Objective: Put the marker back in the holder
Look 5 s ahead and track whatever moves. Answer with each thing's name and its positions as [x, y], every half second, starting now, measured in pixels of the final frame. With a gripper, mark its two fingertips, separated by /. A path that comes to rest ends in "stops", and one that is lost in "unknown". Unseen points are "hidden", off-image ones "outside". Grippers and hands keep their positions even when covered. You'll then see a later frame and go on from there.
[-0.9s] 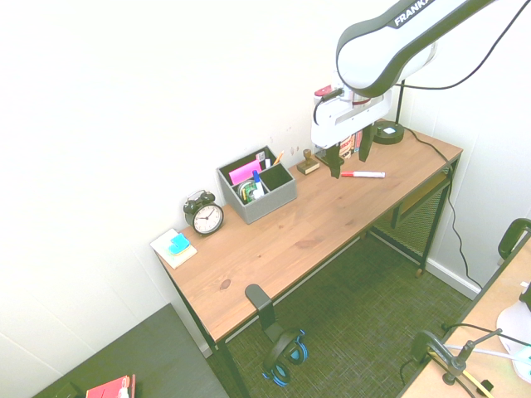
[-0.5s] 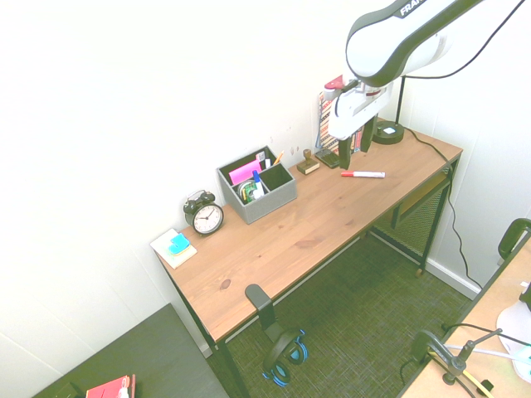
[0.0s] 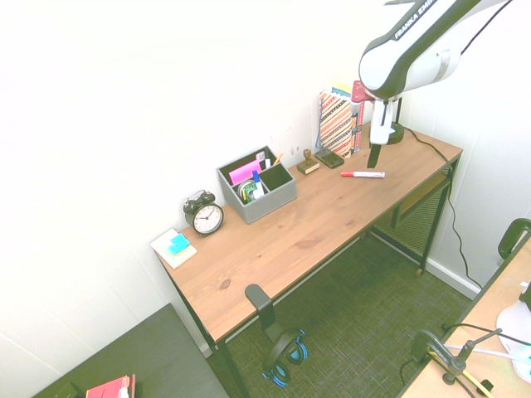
white marker with red cap: [363, 174] [363, 174] [363, 174] [363, 174] [363, 176] [356, 156] [337, 144] [306, 155] [286, 167] [279, 174] [275, 180]
robot gripper: [371, 167]/[375, 150] [381, 178]/[379, 158] [380, 186]/[378, 166] [375, 185]/[375, 167] [378, 183]/[378, 175] [372, 162]/[374, 157] [351, 151]/[357, 146] [313, 162]/[320, 158] [288, 171]/[296, 170] [279, 176]/[287, 175] [275, 180]/[284, 180]

